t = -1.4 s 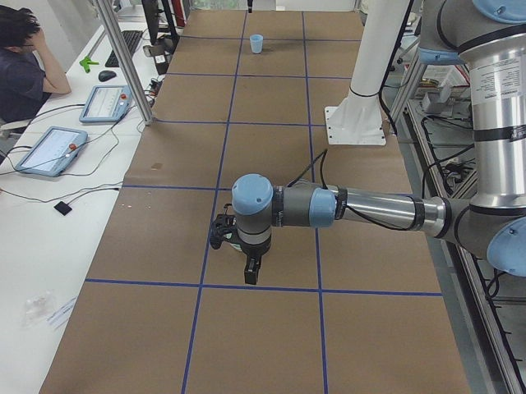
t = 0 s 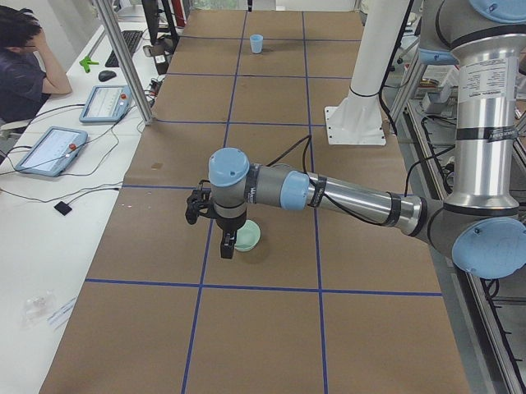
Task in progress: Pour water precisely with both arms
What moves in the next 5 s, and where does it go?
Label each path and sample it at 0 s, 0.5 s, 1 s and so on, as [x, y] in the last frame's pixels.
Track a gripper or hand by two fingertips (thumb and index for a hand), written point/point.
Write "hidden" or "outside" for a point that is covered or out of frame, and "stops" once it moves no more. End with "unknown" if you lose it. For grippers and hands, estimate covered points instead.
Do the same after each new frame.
pale green bowl: [245, 236] [245, 236] [245, 236] [245, 235] [243, 235] hidden hidden [226, 125] [235, 120] [245, 115] [244, 116]
robot's left gripper: [229, 255]/[235, 228] [223, 255]/[226, 229] [231, 257]/[234, 233] [236, 256]/[240, 234] [240, 253]/[242, 242] [245, 242]/[245, 241] [225, 201]/[225, 201] [230, 139]/[230, 138] [249, 120]/[248, 119] [250, 123]/[250, 122] [247, 124]/[246, 122]

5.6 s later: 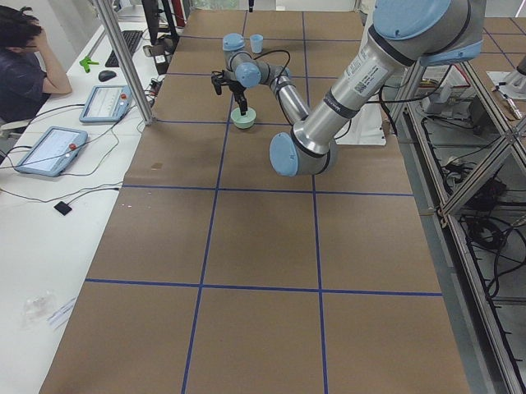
seated person's hand: [28, 43]/[34, 30] [28, 43]/[34, 30] [28, 43]/[34, 30] [28, 43]/[34, 30] [28, 43]/[34, 30] [28, 43]/[34, 30] [28, 43]/[34, 30] [43, 27]/[51, 17] [39, 26]/[45, 19] [32, 27]/[36, 23] [30, 27]/[32, 24]
robot's right gripper: [251, 13]/[251, 5] [263, 10]/[263, 1] [275, 11]/[276, 3] [275, 10]/[277, 3] [276, 9]/outside [272, 14]/[275, 4] [269, 27]/[272, 16] [265, 38]/[269, 27] [264, 42]/[268, 32] [263, 45]/[267, 34] [262, 50]/[266, 40]

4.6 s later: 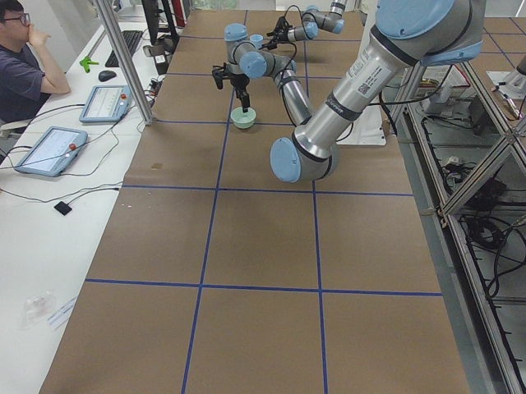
robot's right gripper: [263, 46]/[267, 36] [261, 51]/[266, 41] [261, 51]/[265, 40] [259, 48]/[264, 37] [256, 47]/[262, 36] [255, 48]/[261, 37] [254, 49]/[260, 39] [254, 50]/[259, 39] [251, 51]/[256, 40] [250, 50]/[255, 40] [249, 47]/[252, 39]

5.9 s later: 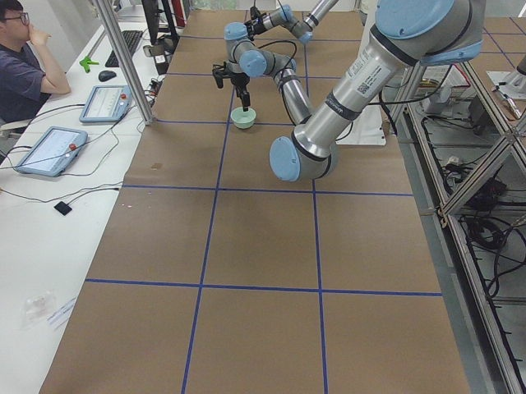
light blue cup: hidden hidden hidden [246, 71] [248, 76] [251, 84] [255, 92] [256, 95] stops
robot's left gripper: [246, 111]/[240, 98] [246, 111]/[240, 98] [241, 108]/[237, 94] [234, 110]/[231, 96] [228, 121]/[227, 106] [224, 133]/[225, 118] [222, 139]/[224, 124] stops
robot's right gripper: [237, 43]/[237, 35] [233, 53]/[229, 46] [244, 69]/[236, 64] [247, 76]/[238, 72] [258, 86]/[247, 82] [262, 96]/[251, 92] [263, 100]/[253, 95] [265, 102]/[255, 97] stops

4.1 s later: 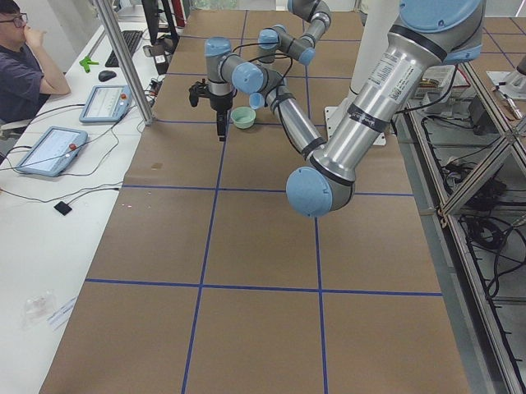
light blue cup: [256, 99] [256, 99] [256, 98] [255, 97] hidden hidden hidden [236, 38] [240, 34] [248, 34] [261, 37]
robot's right gripper: [267, 107]/[257, 101] [267, 106]/[258, 100] [267, 103]/[257, 97] [265, 102]/[255, 96] [262, 104]/[252, 98] [252, 96]/[243, 89] [239, 68]/[234, 59] [238, 50]/[236, 41] [239, 46]/[240, 39] [246, 37]/[251, 30] [258, 43]/[262, 37]

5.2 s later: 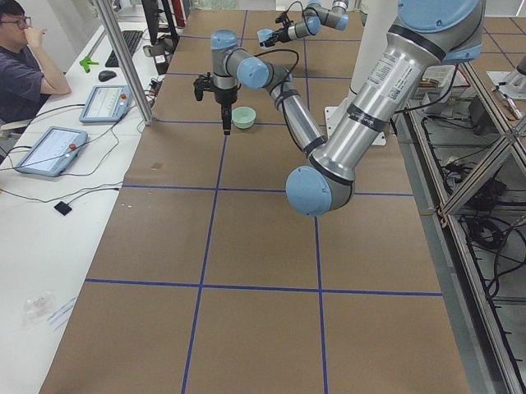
light blue cup: [265, 38] [274, 45] [276, 48] [278, 50] [279, 53] stops
robot's right gripper: [261, 45]/[266, 39] [269, 52]/[273, 46] [273, 57]/[277, 51] [275, 59]/[279, 52] [275, 59]/[279, 52] [275, 59]/[279, 52] [276, 60]/[281, 51] [278, 62]/[282, 53] [279, 59]/[284, 50] [280, 57]/[284, 48] [280, 54]/[285, 45]

